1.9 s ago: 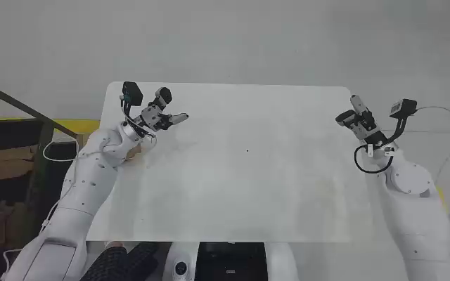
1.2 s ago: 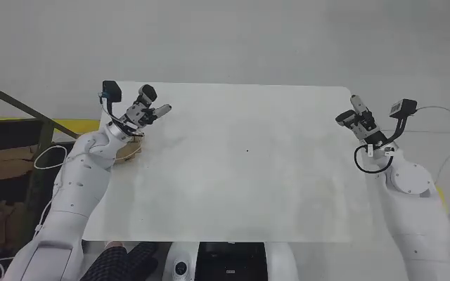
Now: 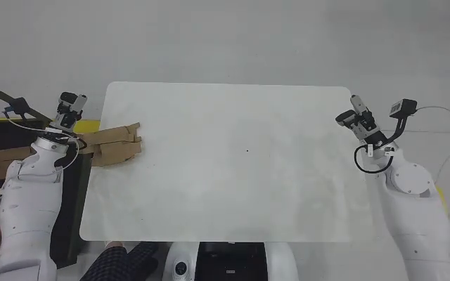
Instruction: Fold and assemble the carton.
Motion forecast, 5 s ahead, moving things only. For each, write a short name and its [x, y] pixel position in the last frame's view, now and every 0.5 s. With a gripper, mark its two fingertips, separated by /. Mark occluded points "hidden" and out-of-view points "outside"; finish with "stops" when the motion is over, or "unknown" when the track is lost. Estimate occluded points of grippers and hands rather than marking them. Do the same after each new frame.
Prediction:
brown cardboard carton: [112, 145] [112, 145] [112, 145] [112, 145] [112, 145] [112, 145] [112, 145] [110, 141] [109, 136] [129, 131] [161, 129]
robot's left gripper: [74, 94]/[84, 97] [53, 110]/[61, 105] [40, 133]/[29, 122] [40, 133]/[29, 122] [51, 158]/[53, 146] [71, 150]/[77, 138] [81, 140]/[84, 130] [78, 128]/[78, 128] [74, 120]/[74, 119] [93, 111]/[93, 111] [133, 103]/[133, 103]

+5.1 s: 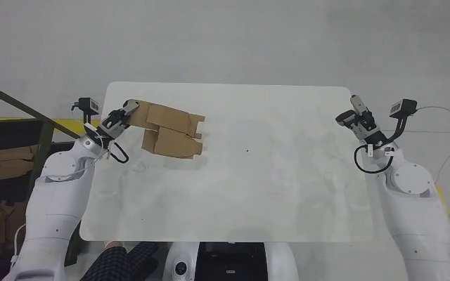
brown cardboard carton: [168, 129] [174, 131] [196, 133] [218, 136] [240, 138] [252, 143] stops
robot's left gripper: [138, 103]/[138, 103] [144, 104]/[144, 104] [147, 104]/[147, 104] [191, 103]/[191, 103] [224, 105]/[224, 105] [243, 109]/[243, 108] stops
robot's right gripper: [355, 96]/[341, 110] [355, 96]/[341, 110] [355, 96]/[341, 110] [355, 96]/[341, 110] [355, 96]/[341, 110] [355, 96]/[341, 110] [355, 96]/[341, 110] [355, 96]/[341, 110] [326, 106]/[309, 120] [291, 126]/[282, 140] [289, 130]/[280, 142]

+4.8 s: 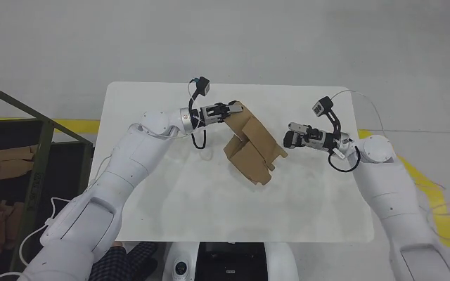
brown cardboard carton: [255, 144] [255, 144] [255, 144] [255, 144] [258, 140] [267, 122] [268, 105] [267, 100] [266, 98] [264, 99] [261, 97]
robot's left gripper: [243, 108]/[243, 108] [243, 108]/[243, 108] [243, 108]/[243, 108] [243, 108]/[243, 108] [240, 112]/[243, 104] [235, 115]/[240, 102] [235, 115]/[240, 102] [235, 115]/[240, 102] [241, 124]/[247, 111] [245, 123]/[250, 111] [248, 114]/[248, 114]
robot's right gripper: [291, 125]/[282, 138] [283, 131]/[274, 144] [273, 141]/[269, 147] [274, 143]/[274, 144] [278, 140]/[278, 140] [289, 126]/[289, 126] [288, 114]/[287, 114] [289, 111]/[289, 111] [281, 111]/[281, 111] [279, 112]/[279, 112] [283, 109]/[280, 115]

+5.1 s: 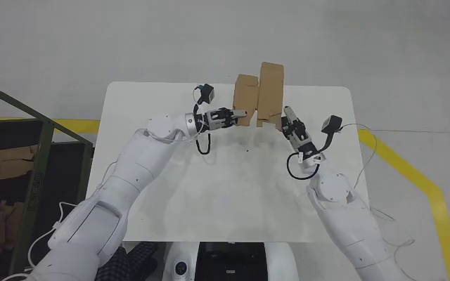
brown cardboard carton: [260, 96] [258, 115] [260, 138] [266, 144] [267, 145] [271, 138] [278, 122] [279, 119] [275, 123] stops
robot's left gripper: [246, 113]/[246, 113] [238, 127]/[238, 126] [238, 144]/[238, 144] [243, 150]/[243, 150] [243, 150]/[244, 150] [238, 140]/[238, 130] [234, 132]/[229, 112] [238, 127]/[232, 104] [240, 125]/[232, 100] [240, 120]/[229, 96] [241, 117]/[234, 95]
robot's right gripper: [287, 107]/[281, 117] [304, 105]/[289, 121] [305, 113]/[287, 129] [293, 119]/[288, 124] [289, 124]/[288, 124] [294, 120]/[294, 120] [305, 112]/[305, 112] [307, 113]/[307, 114] [303, 119]/[303, 119] stops

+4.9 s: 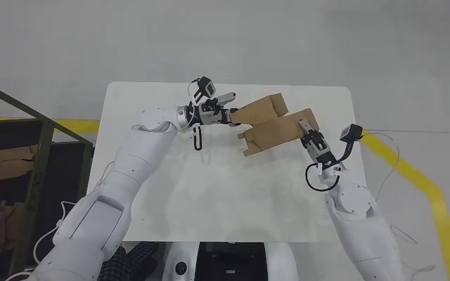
brown cardboard carton: [273, 124] [273, 123] [274, 122] [276, 121] [277, 119] [266, 124] [256, 129] [255, 137] [257, 145] stops
robot's left gripper: [241, 117]/[233, 95] [240, 118]/[236, 98] [247, 112]/[247, 103] [247, 113]/[247, 105] [248, 109]/[248, 109] [244, 108]/[244, 107] [240, 117]/[240, 117] [243, 127]/[243, 127] [244, 133]/[244, 132] [242, 132]/[242, 131] [240, 136]/[240, 136]
robot's right gripper: [300, 119]/[300, 120] [300, 118]/[300, 119] [303, 117]/[303, 117] [304, 117]/[304, 117] [305, 116]/[305, 116] [316, 112]/[308, 121] [328, 108]/[307, 125] [321, 117]/[291, 130] [321, 127]/[288, 138] [322, 126]/[289, 136] [321, 135]/[285, 144]

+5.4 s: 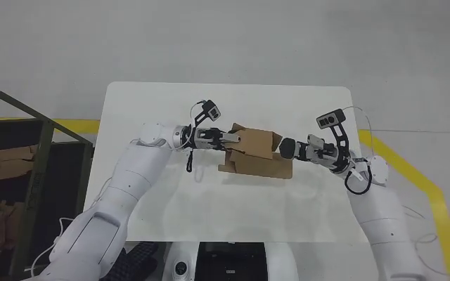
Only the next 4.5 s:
brown cardboard carton: [255, 152] [257, 154] [259, 156] [261, 157] [262, 156] [265, 153] [265, 154] [264, 152] [262, 152] [259, 151]
robot's left gripper: [241, 140]/[241, 140] [243, 140]/[243, 140] [246, 142]/[246, 142] [247, 142]/[247, 142] [248, 142]/[247, 142] [246, 144]/[241, 135] [241, 145]/[226, 124] [242, 146]/[227, 123] [243, 143]/[227, 120] [242, 141]/[226, 118]
robot's right gripper: [312, 138]/[281, 146] [296, 141]/[275, 149] [285, 143]/[269, 149] [275, 146]/[265, 150] [267, 149]/[265, 150] [268, 147]/[268, 147] [266, 150]/[265, 150] [268, 144]/[268, 144] [265, 146]/[265, 146] [261, 150]/[260, 150]

